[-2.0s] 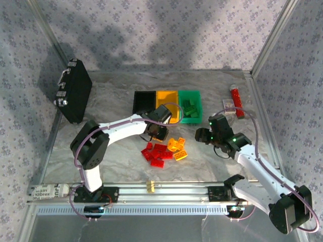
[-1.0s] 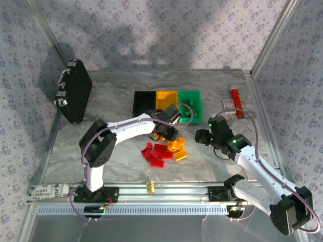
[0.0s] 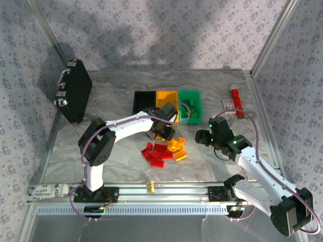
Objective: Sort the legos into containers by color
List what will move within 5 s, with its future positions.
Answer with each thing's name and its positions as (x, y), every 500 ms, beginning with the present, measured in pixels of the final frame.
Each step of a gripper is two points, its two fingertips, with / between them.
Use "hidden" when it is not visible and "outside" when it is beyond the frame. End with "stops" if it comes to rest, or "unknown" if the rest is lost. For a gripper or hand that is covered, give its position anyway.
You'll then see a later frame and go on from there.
small yellow lego brick: (164, 138) hidden hidden hidden (169, 106) (169, 106) (169, 106) (169, 106) hidden hidden hidden
robot's left gripper: (161, 132)/(170, 136) (160, 135)/(168, 140) (163, 136)/(168, 139) (167, 116)/(172, 119) (159, 114)/(170, 118) (146, 127)/(160, 129) (147, 134)/(161, 132) (149, 136)/(159, 134) (152, 134)/(156, 134) (164, 109)/(169, 109) (155, 114)/(166, 116)

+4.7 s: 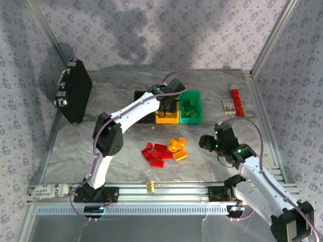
rounded yellow lego piece: (173, 145) (173, 145) (173, 145) (173, 145) (173, 145) (173, 145) (173, 143) (174, 134) (174, 125) (171, 109) (169, 110)
robot's left gripper: (162, 107)/(171, 108) (153, 115)/(164, 117) (140, 131)/(152, 133) (131, 142)/(142, 143) (126, 146)/(137, 145) (125, 147)/(136, 146) (124, 147)/(135, 146) (123, 147)/(134, 147) (123, 147)/(134, 146) (123, 148)/(134, 148) (126, 151)/(136, 151)
robot's right gripper: (202, 141)/(212, 144) (201, 142)/(211, 145) (187, 145)/(198, 145) (172, 142)/(182, 141) (170, 143)/(177, 141) (169, 145)/(177, 143) (168, 143)/(175, 142) (169, 141)/(173, 140) (171, 132)/(175, 131) (172, 103)/(177, 103) (169, 104)/(179, 104)

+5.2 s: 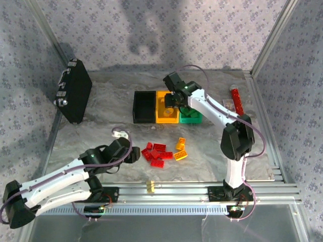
long yellow lego brick: (180, 155) hidden hidden hidden hidden hidden hidden hidden hidden (164, 110) hidden
robot's left gripper: (127, 150)/(138, 151) (141, 146)/(152, 148) (173, 151)/(182, 159) (177, 154)/(185, 163) (175, 152)/(182, 160) (176, 151)/(183, 160) (178, 153)/(182, 159) (178, 154)/(181, 158) (176, 145)/(180, 148) (164, 108)/(169, 110) (157, 106)/(168, 109)
robot's right gripper: (170, 103)/(180, 103) (179, 112)/(190, 112) (199, 122)/(214, 125) (202, 126)/(217, 130) (202, 127)/(216, 132) (203, 128)/(217, 132) (204, 128)/(218, 133) (205, 128)/(219, 133) (206, 127)/(220, 133) (207, 128)/(221, 133) (208, 130)/(221, 135)

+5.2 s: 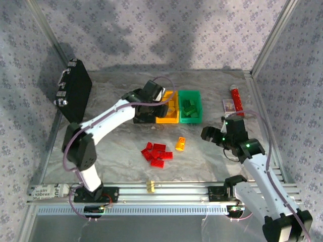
small red lego brick: (149, 146) hidden hidden hidden hidden hidden hidden hidden (146, 113) stops
robot's left gripper: (153, 108)/(164, 111) (140, 132)/(152, 136) (140, 142)/(152, 145) (143, 143)/(152, 145) (145, 144)/(152, 146) (146, 139)/(149, 140) (143, 110)/(147, 110) (138, 106)/(149, 107) (134, 119)/(146, 120) (132, 155)/(144, 154) (134, 157)/(144, 153)
robot's right gripper: (204, 133)/(218, 138) (186, 143)/(201, 144) (180, 141)/(195, 141) (184, 141)/(199, 141) (186, 141)/(200, 141) (188, 140)/(202, 141) (189, 140)/(203, 141) (193, 139)/(207, 141) (192, 141)/(206, 142) (188, 141)/(201, 142) (186, 141)/(199, 143)

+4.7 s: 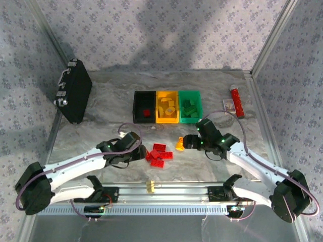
long red lego brick: (147, 155) (147, 155) (147, 155) (146, 150) (144, 124) (142, 103) hidden hidden (146, 104) stops
robot's left gripper: (132, 155)/(143, 152) (136, 155)/(146, 151) (139, 154)/(148, 150) (142, 152)/(147, 150) (138, 117)/(142, 115) (138, 104)/(143, 103) (128, 104)/(143, 102) (122, 133)/(136, 132) (115, 147)/(128, 145) (113, 149)/(126, 147) (112, 149)/(126, 147)
robot's right gripper: (186, 142)/(199, 143) (186, 141)/(200, 143) (189, 141)/(202, 143) (190, 140)/(203, 143) (190, 141)/(204, 143) (193, 143)/(207, 146) (191, 146)/(204, 147) (173, 148)/(186, 145) (153, 150)/(165, 145) (150, 155)/(159, 150) (151, 157)/(158, 153)

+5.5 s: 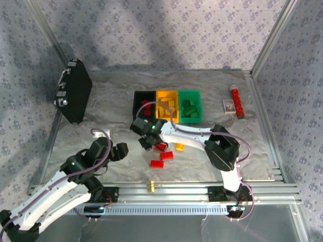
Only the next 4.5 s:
robot's left gripper: (112, 149)/(125, 146) (117, 151)/(130, 151) (122, 153)/(135, 154) (137, 153)/(150, 158) (150, 157)/(164, 164) (150, 160)/(165, 165) (151, 162)/(165, 166) (151, 162)/(164, 166) (153, 164)/(163, 167) (146, 149)/(157, 150)
robot's right gripper: (148, 145)/(153, 142) (144, 111)/(149, 109) (141, 109)/(152, 105) (157, 108)/(170, 104) (176, 120)/(190, 119) (180, 124)/(193, 124) (183, 125)/(196, 125) (184, 125)/(197, 125) (185, 125)/(198, 126) (188, 125)/(200, 126)

